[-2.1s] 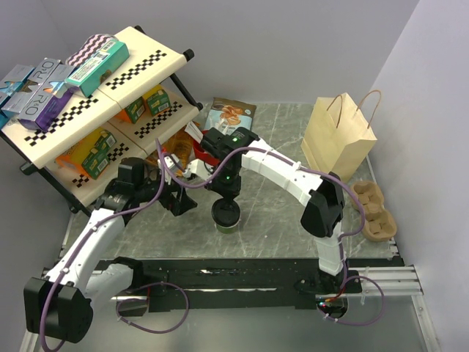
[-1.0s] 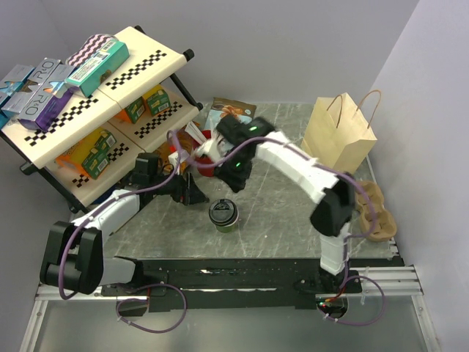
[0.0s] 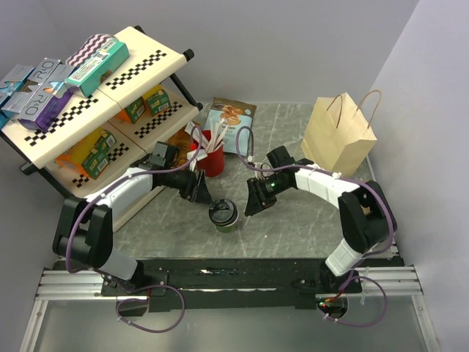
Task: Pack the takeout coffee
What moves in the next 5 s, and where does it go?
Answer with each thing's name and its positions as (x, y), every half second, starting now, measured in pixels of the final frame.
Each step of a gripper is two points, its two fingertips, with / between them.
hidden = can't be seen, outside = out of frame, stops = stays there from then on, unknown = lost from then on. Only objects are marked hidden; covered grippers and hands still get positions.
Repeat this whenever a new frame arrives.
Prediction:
robot's left gripper: (208, 200)/(215, 204) (212, 205)/(219, 209) (214, 207)/(221, 211) (217, 206)/(224, 210) (219, 205)/(226, 209) (217, 203)/(226, 208) (216, 195)/(226, 203) (200, 196)/(211, 201) (205, 206)/(211, 209) (210, 206)/(214, 208) (211, 206)/(216, 209)
robot's right gripper: (245, 214)/(250, 213) (239, 221)/(244, 221) (237, 220)/(241, 220) stops

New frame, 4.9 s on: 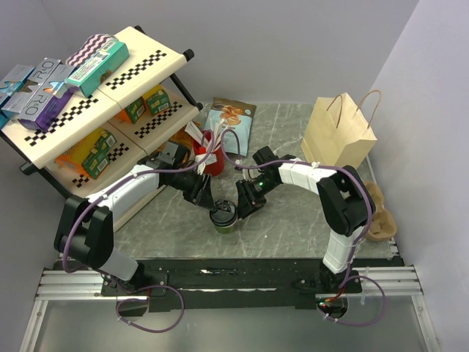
robot's right gripper: (237, 217)/(242, 217) (240, 207)/(249, 207) (238, 199)/(248, 199) (232, 212)/(241, 211) (230, 215)/(240, 214) (230, 217)/(240, 218) (231, 216)/(241, 217) (234, 216)/(244, 216) (234, 216)/(244, 216) stops

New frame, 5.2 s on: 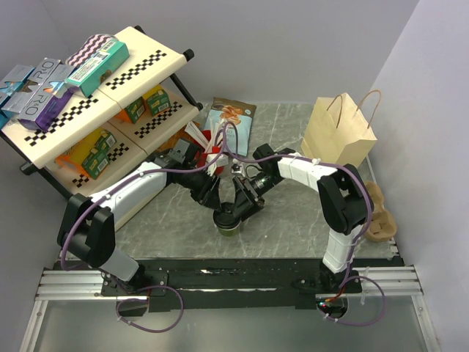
green coffee cup with black lid: (227, 219) (227, 220) (229, 221) (229, 221) (229, 221) (229, 221) (228, 221) (229, 219) (233, 216) (237, 209) (240, 206)
robot's left gripper: (218, 206)/(221, 209) (218, 207)/(221, 210) (219, 207)/(222, 211) (218, 198)/(225, 210) (228, 187)/(231, 203) (229, 200)/(228, 213) (227, 205)/(227, 217) (231, 207)/(231, 219) (232, 204)/(234, 216) (231, 195)/(235, 208) (233, 190)/(238, 204)
robot's right gripper: (232, 218)/(240, 220) (231, 220)/(239, 221) (233, 219)/(242, 219) (252, 217)/(258, 197) (251, 234)/(251, 234) (242, 246)/(242, 246) (231, 232)/(231, 232) (231, 232)/(231, 232) (234, 230)/(234, 230) (232, 222)/(232, 222) (233, 220)/(233, 220)

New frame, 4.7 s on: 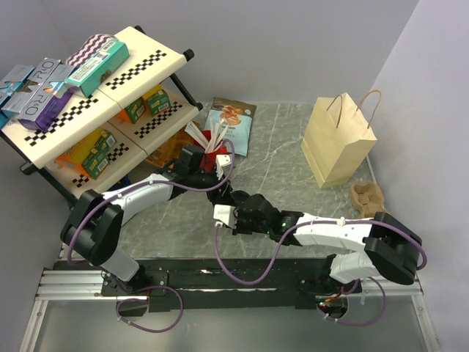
robot's left gripper: (231, 193)/(236, 206) (233, 190)/(238, 204) (234, 188)/(239, 202) (231, 188)/(236, 203) (232, 190)/(237, 205) (233, 185)/(239, 199) (216, 181)/(229, 188) (222, 199)/(231, 200) (227, 203)/(235, 202) (229, 207)/(237, 206) (229, 212)/(236, 209)
robot's right gripper: (231, 219)/(231, 219) (236, 223)/(236, 223) (252, 188)/(252, 188) (252, 193)/(252, 193) (253, 189)/(253, 189) (255, 182)/(256, 181) (246, 187)/(259, 180) (244, 191)/(253, 189) (245, 195)/(253, 194) (245, 199)/(252, 199) (245, 201)/(251, 202)

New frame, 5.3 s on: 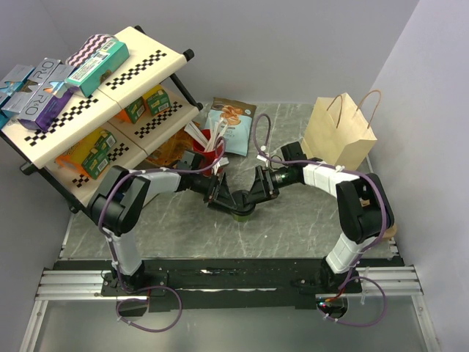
green coffee cup with black lid: (243, 205) (243, 205) (243, 205) (244, 205) (244, 205) (244, 205) (244, 205) (244, 205) (246, 205) (249, 205) (250, 195)
robot's left gripper: (230, 212)/(236, 208) (232, 210)/(237, 207) (231, 211)/(237, 207) (230, 214)/(237, 208) (230, 217)/(237, 208) (230, 218)/(237, 209) (230, 219)/(237, 209) (231, 220)/(238, 209) (234, 219)/(240, 209) (238, 220)/(247, 214) (239, 208)/(247, 207)
robot's right gripper: (245, 201)/(251, 202) (247, 200)/(252, 203) (247, 200)/(252, 203) (247, 200)/(252, 203) (247, 200)/(252, 203) (247, 200)/(252, 203) (247, 200)/(252, 203) (247, 200)/(252, 203) (249, 199)/(254, 202) (251, 201)/(256, 202) (253, 195)/(259, 194)

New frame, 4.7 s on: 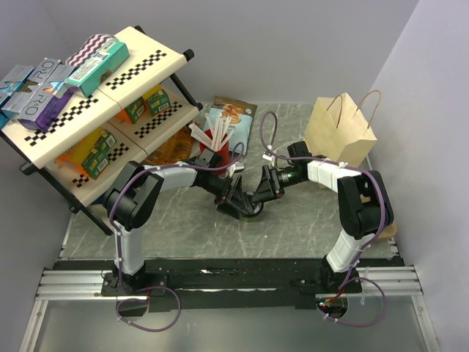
green coffee cup with black lid: (250, 205) (249, 190) (249, 184) (248, 184) (248, 185) (248, 184) (246, 186) (242, 190) (240, 193) (234, 188) (227, 182)
robot's left gripper: (238, 217)/(247, 213) (235, 204)/(244, 205) (232, 200)/(242, 203) (214, 203)/(225, 216) (193, 179)/(206, 195) (179, 177)/(194, 189) (177, 173)/(191, 185) (183, 171)/(196, 184) (204, 182)/(212, 202) (211, 175)/(218, 194) (216, 166)/(223, 184)
robot's right gripper: (251, 201)/(256, 202) (253, 190)/(260, 190) (255, 189)/(263, 189) (261, 172)/(269, 149) (263, 183)/(250, 165) (264, 189)/(249, 173) (259, 190)/(245, 176) (253, 194)/(245, 180) (248, 206)/(246, 190) (240, 199)/(240, 183) (232, 193)/(232, 177)

